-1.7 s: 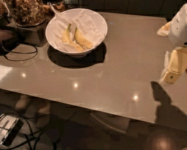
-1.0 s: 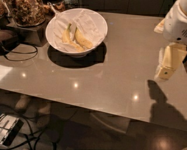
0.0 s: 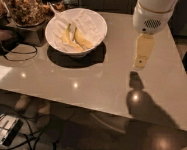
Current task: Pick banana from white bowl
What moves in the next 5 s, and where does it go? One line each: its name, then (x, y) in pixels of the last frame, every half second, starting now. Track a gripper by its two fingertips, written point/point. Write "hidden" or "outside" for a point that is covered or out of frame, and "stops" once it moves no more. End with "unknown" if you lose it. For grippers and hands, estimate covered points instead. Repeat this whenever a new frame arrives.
robot gripper with yellow fingers: (138, 69)/(140, 24) (124, 58)/(127, 15) (110, 49)/(115, 10) (98, 42)/(104, 7) (90, 38)/(97, 8) (83, 35)/(91, 11) (81, 33)/(90, 15) (79, 34)/(89, 18) (79, 37)/(89, 24) (78, 41)/(89, 29) (79, 44)/(89, 33)

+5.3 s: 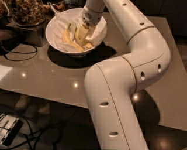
yellow banana: (83, 40) (83, 40) (83, 40) (83, 40) (83, 40) (82, 40) (82, 40) (80, 32) (75, 21) (78, 21) (77, 23)
robot gripper with yellow fingers: (79, 45)/(90, 35) (80, 45)/(90, 37) (79, 45)/(89, 38) (79, 46)/(89, 40) (80, 47)/(88, 41) (80, 47)/(87, 42) (81, 47)/(86, 42) (80, 39)/(84, 34) (76, 30)/(79, 24) (79, 29)/(82, 24) (78, 32)/(81, 27)

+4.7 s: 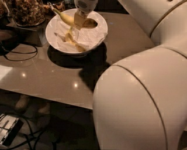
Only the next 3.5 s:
yellow banana: (77, 21) (77, 25) (77, 29) (76, 35) (72, 39) (67, 42) (61, 45) (54, 48)
robot gripper with yellow fingers: (78, 30)/(81, 24) (78, 33)/(81, 28) (79, 38)/(82, 32) (78, 44)/(82, 38) (75, 48)/(78, 42) (70, 52)/(73, 46) (64, 55)/(67, 48) (58, 57)/(61, 51)

